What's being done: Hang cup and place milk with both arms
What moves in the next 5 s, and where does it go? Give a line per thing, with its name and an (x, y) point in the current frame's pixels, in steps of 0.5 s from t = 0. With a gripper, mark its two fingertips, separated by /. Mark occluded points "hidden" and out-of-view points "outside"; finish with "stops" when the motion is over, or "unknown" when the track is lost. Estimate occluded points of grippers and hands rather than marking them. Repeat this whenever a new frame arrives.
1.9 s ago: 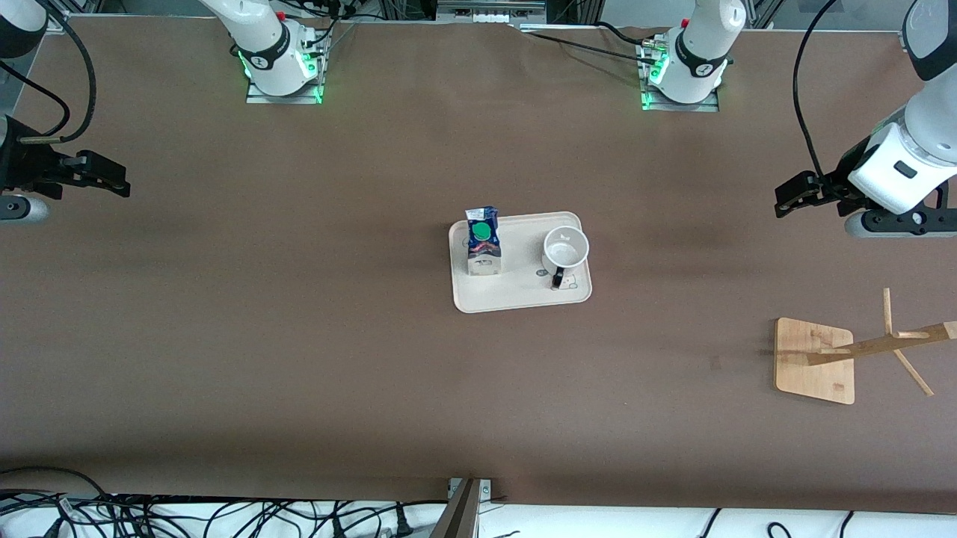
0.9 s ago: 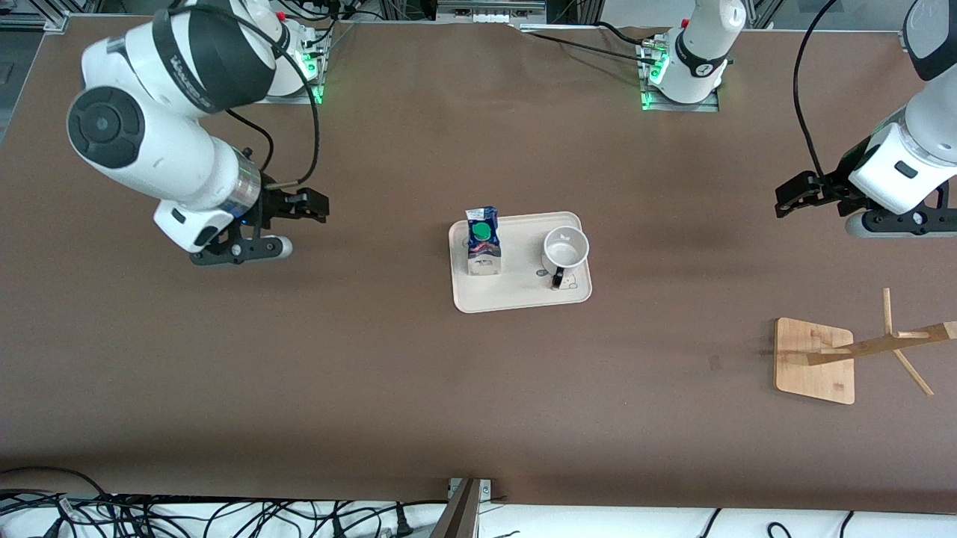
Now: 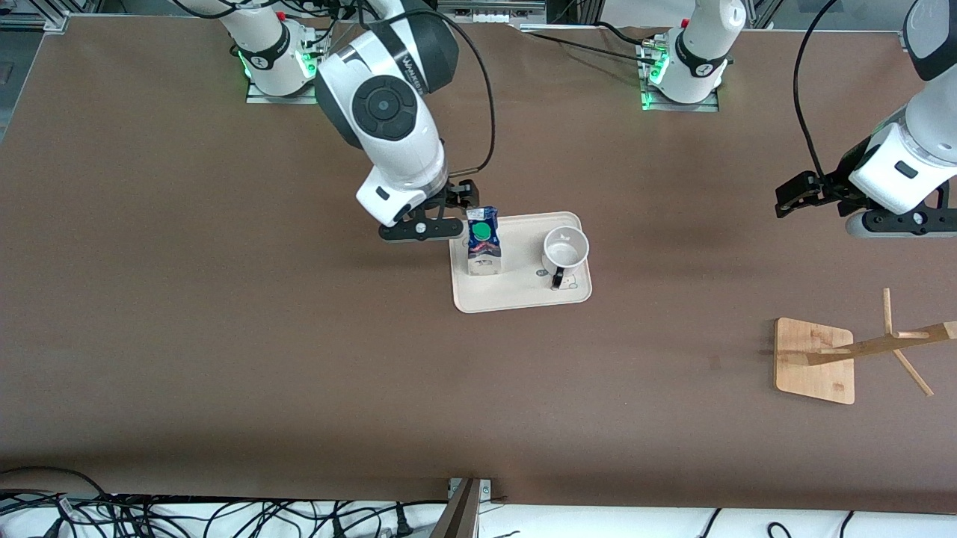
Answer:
blue and white milk carton: (483, 241) (483, 241) (483, 241) (483, 241) (483, 241) (484, 241) (479, 245) (466, 242) (423, 233) (326, 238) (285, 232)
robot's left gripper: (780, 212)/(837, 211) (780, 212)/(838, 211) (781, 212)/(838, 211) (781, 212)/(838, 211) (781, 212)/(838, 211) (781, 212)/(838, 211) (781, 212)/(838, 211) (788, 213)/(845, 211) (782, 211)/(839, 210) (722, 205)/(777, 212) (654, 214)/(702, 228)
robot's right gripper: (413, 214)/(461, 211) (446, 221)/(492, 222) (460, 225)/(505, 227) (464, 229)/(508, 230) (466, 230)/(506, 231) (473, 232)/(499, 232) (471, 235)/(495, 235) (460, 231)/(483, 232) (415, 214)/(440, 215) (289, 223)/(316, 223) (181, 225)/(210, 221)

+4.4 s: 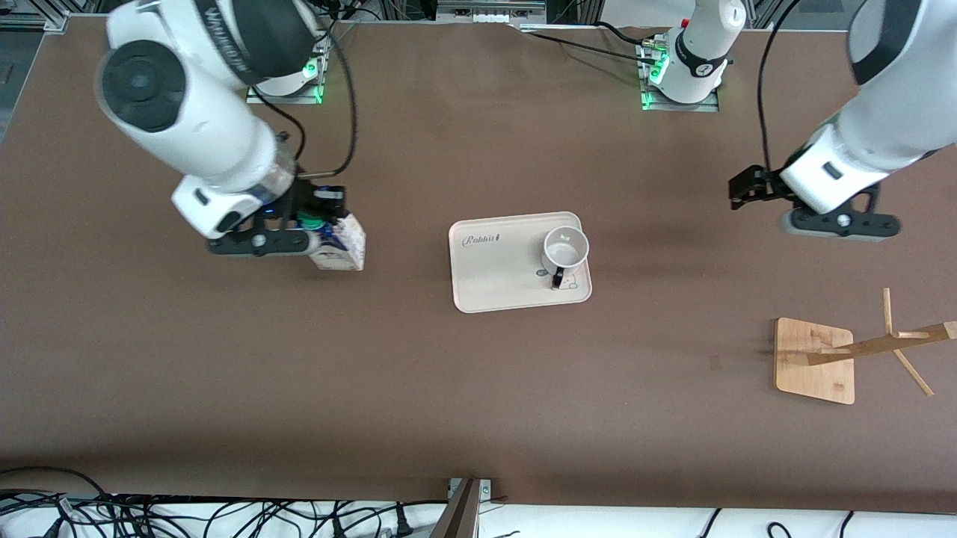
blue and white milk carton: (332, 239) (291, 233) (250, 227) (209, 221) (218, 225) (226, 233) stops
white smiley mug: (565, 253) (565, 253) (565, 253) (565, 253) (565, 253) (572, 255) (663, 270) (768, 288) (850, 302) (874, 305) (887, 309)
robot's left gripper: (732, 204)/(789, 209) (670, 212)/(719, 226) (565, 215)/(608, 227) (525, 224)/(563, 235) (538, 233)/(556, 238) (550, 238)/(553, 239) (617, 265)/(620, 265) (764, 282)/(768, 281) (839, 283)/(844, 283) (860, 287)/(864, 287) (879, 290)/(883, 290)
robot's right gripper: (305, 221)/(332, 220) (191, 226)/(220, 222) (158, 222)/(185, 217) (178, 215)/(202, 211) (192, 220)/(214, 218) (200, 229)/(221, 227) (205, 231)/(229, 229) (179, 232)/(222, 230) (122, 229)/(166, 227) (110, 223)/(154, 218) (85, 208)/(142, 204)

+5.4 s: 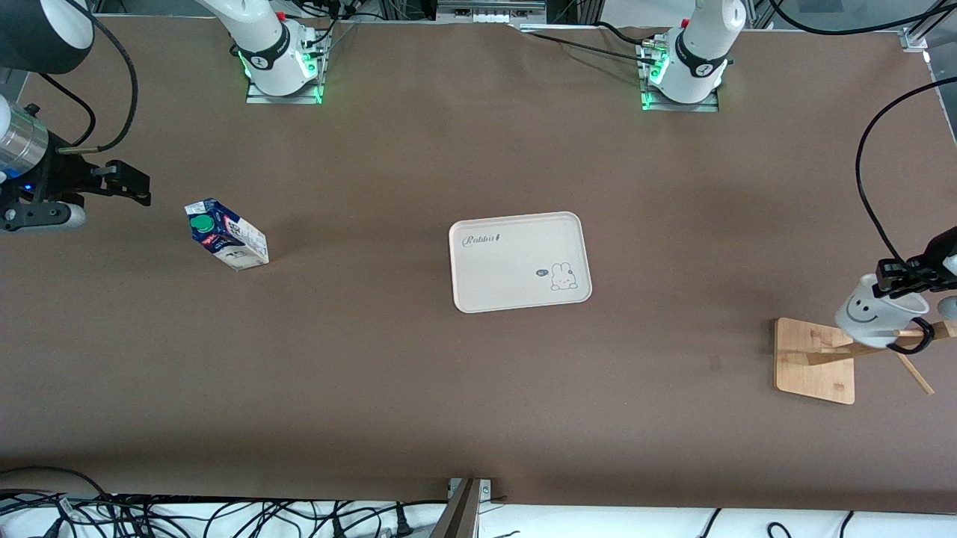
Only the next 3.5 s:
white smiley mug: (881, 315) (883, 354) (876, 339) (876, 334) (876, 340) stops
robot's left gripper: (876, 292)/(888, 293) (858, 281)/(910, 285) (805, 220)/(861, 224) (789, 201)/(844, 203) stops
robot's right gripper: (85, 205)/(145, 201) (95, 197)/(155, 195) stops

